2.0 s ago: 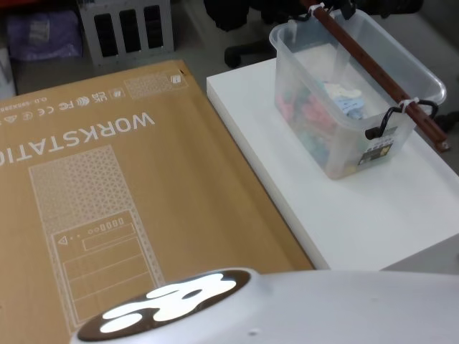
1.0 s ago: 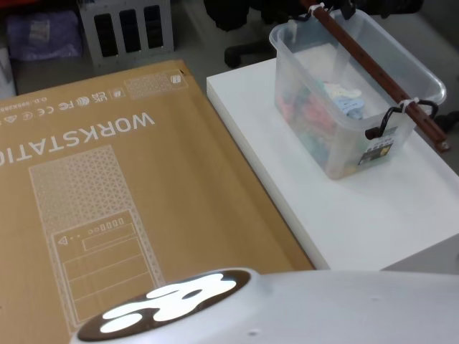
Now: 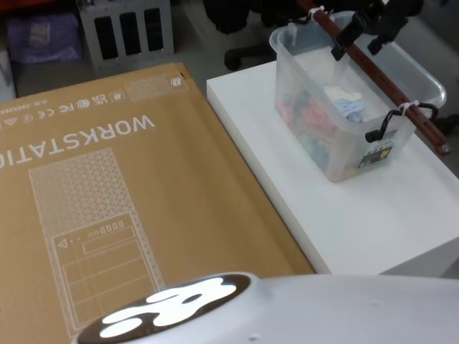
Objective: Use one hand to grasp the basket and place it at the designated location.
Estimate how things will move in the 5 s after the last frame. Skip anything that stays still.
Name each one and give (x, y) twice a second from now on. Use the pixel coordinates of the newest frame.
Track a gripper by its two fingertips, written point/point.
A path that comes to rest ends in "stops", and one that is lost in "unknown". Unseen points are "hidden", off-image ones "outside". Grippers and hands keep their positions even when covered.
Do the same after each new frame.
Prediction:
clear plastic basket with brown rod handle: (348, 93) (348, 93) (348, 93) (348, 93) (353, 95) (354, 81) (353, 65) (345, 52) (327, 55) (306, 65) (279, 85)
robot's right gripper: (364, 74)/(340, 36) (363, 93)/(338, 59) (360, 94)/(339, 65) (355, 84)/(345, 71) (354, 79)/(348, 70) (353, 59)/(347, 50) (353, 38)/(347, 28) (339, 25)/(332, 15) (320, 27)/(311, 17) (305, 41)/(294, 31) (287, 58)/(273, 50)

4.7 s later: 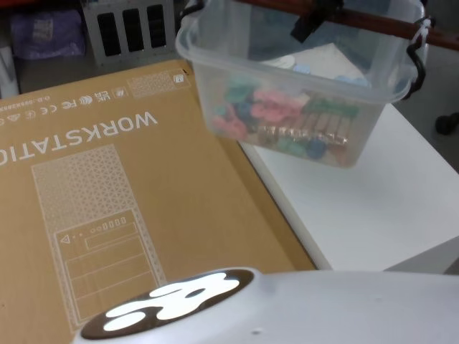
clear plastic basket with brown rod handle: (297, 72) (268, 94) (240, 127) (214, 176) (188, 201) (173, 222) (168, 236) (170, 246) (173, 252) stops
robot's right gripper: (299, 46)/(287, 37) (276, 65)/(262, 57) (254, 101)/(239, 96) (222, 159)/(208, 158) (197, 187)/(182, 186) (183, 210)/(169, 209) (175, 229)/(161, 229) (181, 246)/(167, 247) (190, 252)/(175, 254) (200, 241)/(160, 242) (206, 218)/(149, 214)

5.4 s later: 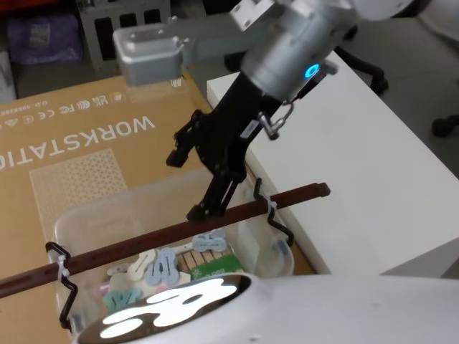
clear plastic basket with brown rod handle: (173, 252) (173, 252) (173, 252) (173, 252) (173, 252) (173, 252) (173, 252) (173, 249) (173, 232) (179, 203) (184, 173)
robot's right gripper: (213, 198)/(156, 188) (221, 178)/(164, 162) (213, 184)/(155, 171) (190, 205)/(130, 199) (188, 224)/(131, 224) (199, 235)/(144, 240) (197, 241)/(149, 246) (187, 241)/(163, 243) (176, 228)/(169, 228) (173, 212)/(170, 212) (189, 173)/(187, 173)

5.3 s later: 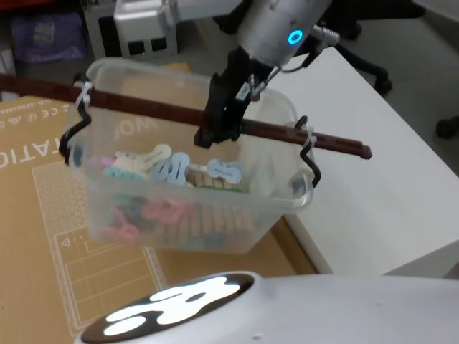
clear plastic basket with brown rod handle: (187, 156) (214, 115) (250, 80) (284, 55) (316, 51) (340, 55) (352, 70) (358, 83) (356, 90) (353, 83) (347, 68)
robot's right gripper: (202, 146)/(200, 145) (229, 100)/(227, 99) (260, 61)/(259, 60) (296, 32)/(295, 31) (327, 22)/(326, 21) (349, 40)/(348, 39) (359, 57)/(358, 56) (357, 74)/(356, 73) (354, 81)/(353, 80) (356, 71)/(351, 64) (360, 55)/(346, 30)

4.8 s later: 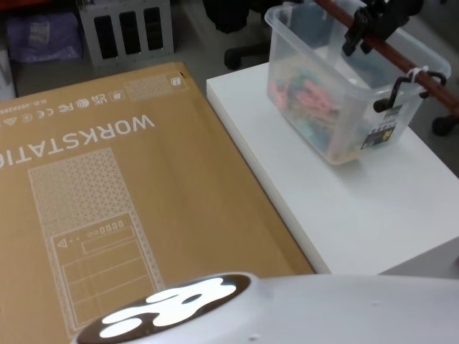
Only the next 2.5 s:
clear plastic basket with brown rod handle: (350, 77) (335, 85) (325, 101) stops
robot's right gripper: (358, 59)/(348, 42) (363, 57)/(342, 22) (367, 61)/(345, 22) (371, 50)/(349, 9) (375, 35)/outside (375, 31)/outside

